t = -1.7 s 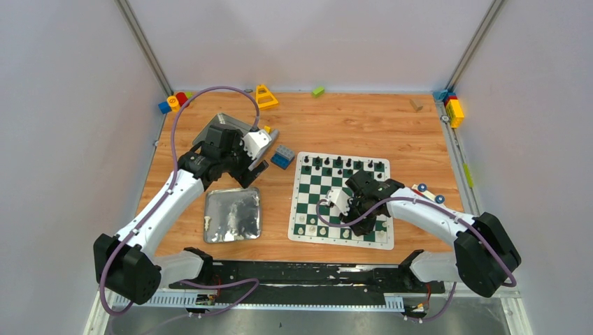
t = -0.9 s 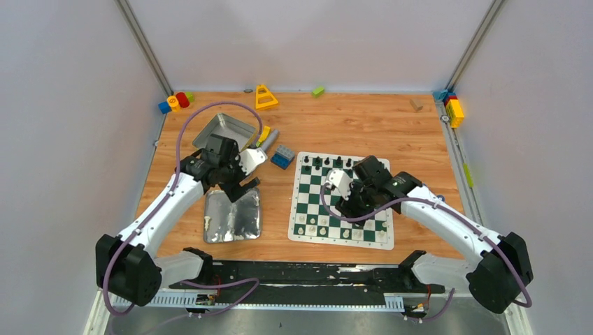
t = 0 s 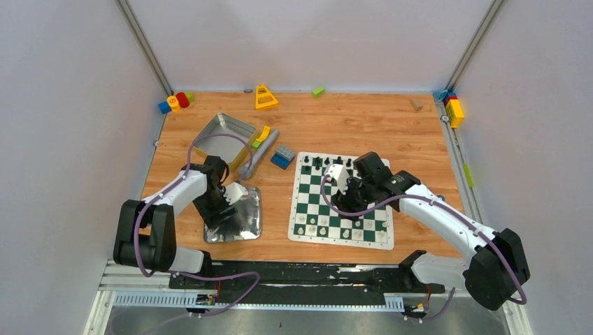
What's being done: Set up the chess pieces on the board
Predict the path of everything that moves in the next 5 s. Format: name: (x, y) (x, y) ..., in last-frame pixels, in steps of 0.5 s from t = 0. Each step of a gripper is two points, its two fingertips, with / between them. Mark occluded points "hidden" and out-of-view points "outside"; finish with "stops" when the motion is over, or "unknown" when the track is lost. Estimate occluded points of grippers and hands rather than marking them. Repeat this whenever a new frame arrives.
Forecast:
tall white chess piece: hidden hidden hidden (219, 229) (219, 229) hidden hidden (221, 229) (228, 223) (239, 212) (248, 208)
robot's left gripper: (203, 215)/(212, 230) (203, 216)/(212, 230) (212, 218)/(219, 229) (210, 211)/(220, 224) (214, 212)/(222, 223) (215, 218)/(221, 228) (217, 222)/(222, 230) (220, 224)/(221, 227) (229, 215)/(229, 216) (242, 206)/(242, 206) (256, 199)/(256, 199)
robot's right gripper: (339, 217)/(343, 206) (339, 217)/(343, 207) (339, 217)/(343, 207) (339, 218)/(343, 208) (339, 219)/(343, 210) (339, 220)/(343, 211) (339, 220)/(343, 211) (339, 221)/(343, 212) (340, 220)/(343, 212) (334, 210)/(337, 203) (303, 194)/(305, 186)

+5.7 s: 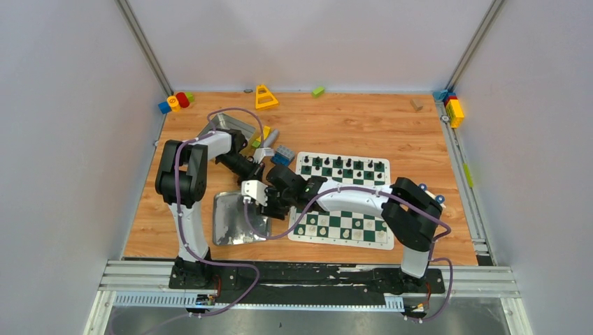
robot's left gripper: (264, 200)/(264, 200) (264, 200)/(264, 200) (264, 201)/(264, 201) (264, 201)/(264, 201) (263, 201)/(264, 201) (258, 192)/(264, 195) (249, 175)/(258, 182) (239, 168)/(253, 180) stops
robot's right gripper: (268, 214)/(269, 202) (262, 212)/(262, 200) (261, 209)/(262, 200) (260, 207)/(260, 202) (260, 205)/(261, 201) (263, 202)/(263, 199) (301, 211)/(301, 207) (340, 229)/(341, 226) (337, 231)/(337, 228) stops

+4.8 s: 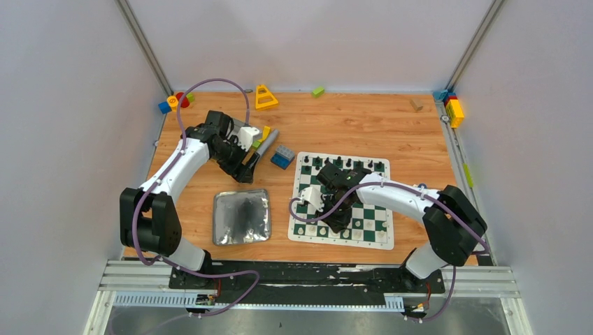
robot's left gripper: (239, 170)/(253, 182) (239, 170)/(253, 182) (239, 170)/(253, 182) (239, 175)/(252, 187) (248, 202)/(254, 217) (243, 217)/(245, 232) (245, 222)/(245, 239) (246, 226)/(245, 240) (247, 225)/(246, 238) (249, 228)/(249, 235) (250, 231)/(250, 231)
robot's right gripper: (335, 231)/(336, 228) (336, 231)/(336, 228) (334, 231)/(335, 228) (331, 231)/(335, 216) (335, 210)/(340, 196) (340, 209)/(346, 198) stops

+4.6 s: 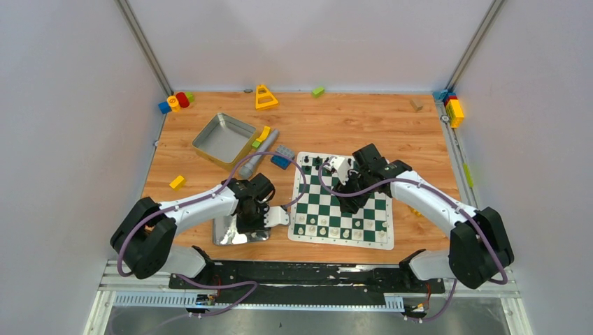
white chess pawn: (249, 233) (249, 233) (256, 224) (272, 204) (287, 185) (294, 177) (295, 177) (296, 177) (296, 176) (296, 176) hidden
robot's left gripper: (249, 229)/(249, 234) (250, 231)/(250, 231) (249, 222)/(249, 222) (265, 203)/(265, 203) (287, 183)/(287, 183) (294, 179)/(294, 179) (295, 178)/(295, 178) (295, 178)/(295, 178) (294, 179)/(294, 179) (291, 176)/(295, 176) (272, 165)/(283, 169)
robot's right gripper: (342, 210)/(348, 200) (342, 211)/(347, 201) (339, 206)/(344, 197) (323, 186)/(329, 178) (307, 168)/(314, 163) (300, 169)/(306, 168) (298, 173)/(303, 172) (296, 173)/(300, 172) (296, 173)/(298, 173) (296, 171)/(297, 171) (317, 174)/(318, 173)

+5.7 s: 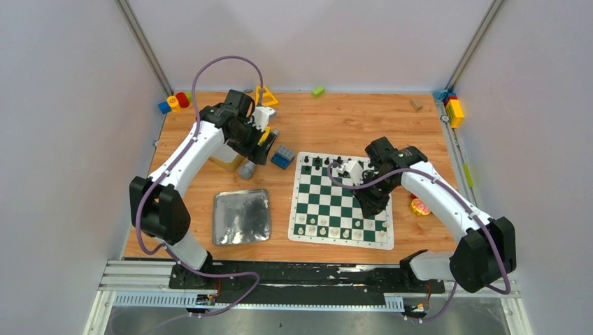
robot's left gripper: (248, 152)/(265, 163) (243, 150)/(263, 163) (241, 150)/(261, 163) (241, 150)/(261, 163) (241, 150)/(261, 163) (241, 150)/(261, 163) (239, 151)/(259, 165) (229, 181)/(243, 200) (239, 203)/(245, 222) (259, 196)/(262, 208) (264, 196)/(266, 203)
robot's right gripper: (365, 216)/(366, 215) (376, 231)/(376, 229) (371, 233)/(372, 232) (372, 235)/(373, 234) (372, 236)/(373, 235) (371, 236)/(372, 234) (368, 236)/(370, 230) (357, 221)/(360, 214) (355, 216)/(358, 210) (359, 215)/(363, 210) (360, 216)/(363, 212)

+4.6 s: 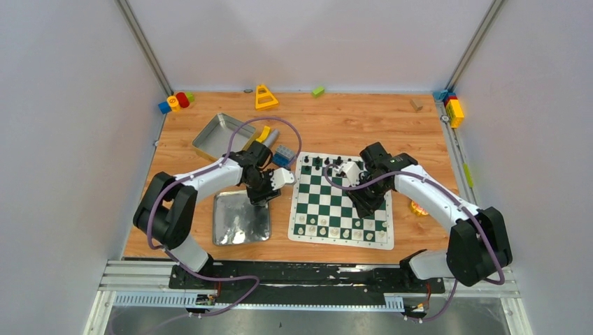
white chess pawn: (265, 201) (265, 201) (265, 202) (262, 201) (261, 196) (280, 190) (289, 188) (289, 188) hidden hidden hidden
robot's left gripper: (262, 194)/(264, 205) (265, 197)/(266, 203) (267, 201)/(267, 201) (265, 202)/(265, 202) (260, 198)/(260, 198) (279, 189)/(279, 189) (289, 187)/(289, 187) (291, 188)/(291, 188) (291, 188)/(291, 188) (290, 187)/(291, 188) (284, 184)/(289, 188)
robot's right gripper: (360, 216)/(363, 211) (360, 216)/(363, 212) (360, 217)/(363, 213) (360, 216)/(363, 212) (350, 199)/(352, 195) (317, 182)/(319, 178) (299, 193)/(301, 184) (294, 190)/(297, 183) (294, 188)/(294, 186) (294, 188)/(294, 186) (306, 194)/(307, 192)

